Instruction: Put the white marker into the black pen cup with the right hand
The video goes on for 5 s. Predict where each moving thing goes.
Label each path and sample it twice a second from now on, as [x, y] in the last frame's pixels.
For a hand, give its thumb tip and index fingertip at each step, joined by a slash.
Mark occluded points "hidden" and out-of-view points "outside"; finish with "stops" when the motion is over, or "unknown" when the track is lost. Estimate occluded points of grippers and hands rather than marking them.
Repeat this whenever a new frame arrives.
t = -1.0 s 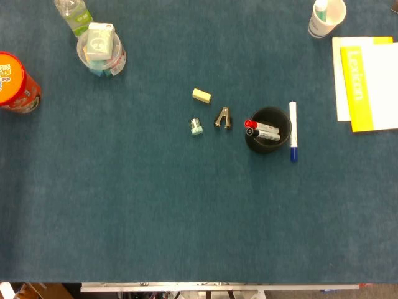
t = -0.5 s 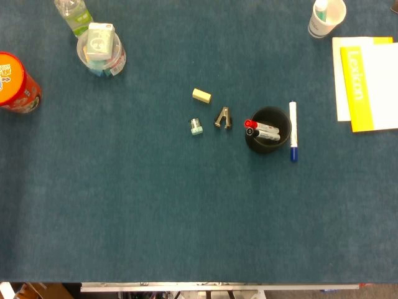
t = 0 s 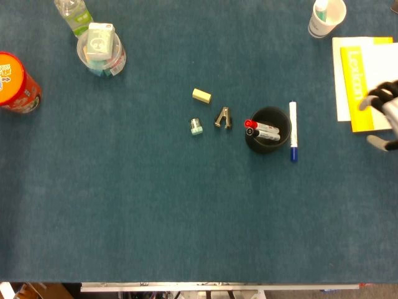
white marker with blue cap: [294, 131] [294, 131] [294, 131] [294, 131] [303, 135] [311, 140] [311, 140] [311, 140] [312, 141] [317, 142] [326, 142]
right robot hand: [368, 138]/[361, 108] [318, 123]/[303, 98] [300, 118]/[281, 98] [305, 126]/[285, 108] [319, 135]/[301, 116] [329, 143]/[310, 123] [313, 158]/[295, 141] [310, 166]/[297, 153] [314, 166]/[304, 156] [316, 167]/[309, 158] [315, 164]/[309, 157]

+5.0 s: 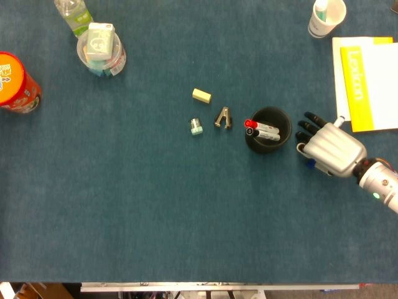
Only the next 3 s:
white marker with blue cap: [326, 142] [327, 136] [308, 124] [267, 115] [267, 120] [266, 125] [267, 121]
right robot hand: [315, 164]/[309, 157] [319, 152]/[316, 144] [308, 133]/[307, 125] [272, 122]/[272, 111] [269, 124]/[269, 111] [267, 127]/[262, 102] outside

